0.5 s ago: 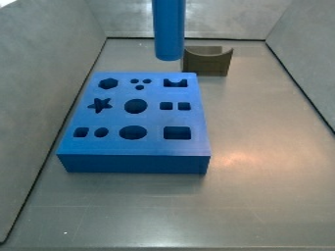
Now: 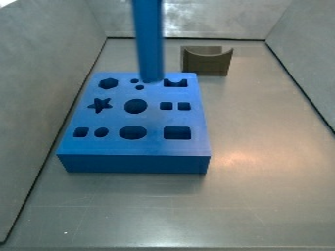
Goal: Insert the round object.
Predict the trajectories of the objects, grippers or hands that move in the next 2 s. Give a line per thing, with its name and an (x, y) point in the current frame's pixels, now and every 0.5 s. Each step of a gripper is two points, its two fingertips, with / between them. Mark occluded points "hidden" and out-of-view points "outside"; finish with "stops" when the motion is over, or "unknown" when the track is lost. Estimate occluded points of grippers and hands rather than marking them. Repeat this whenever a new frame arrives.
blue cylinder peg: (148, 32) (140, 44) (132, 57) (130, 70) (131, 83)
robot gripper: outside outside (109, 46)/(142, 44) (111, 54)/(143, 52) (114, 68)/(144, 66)

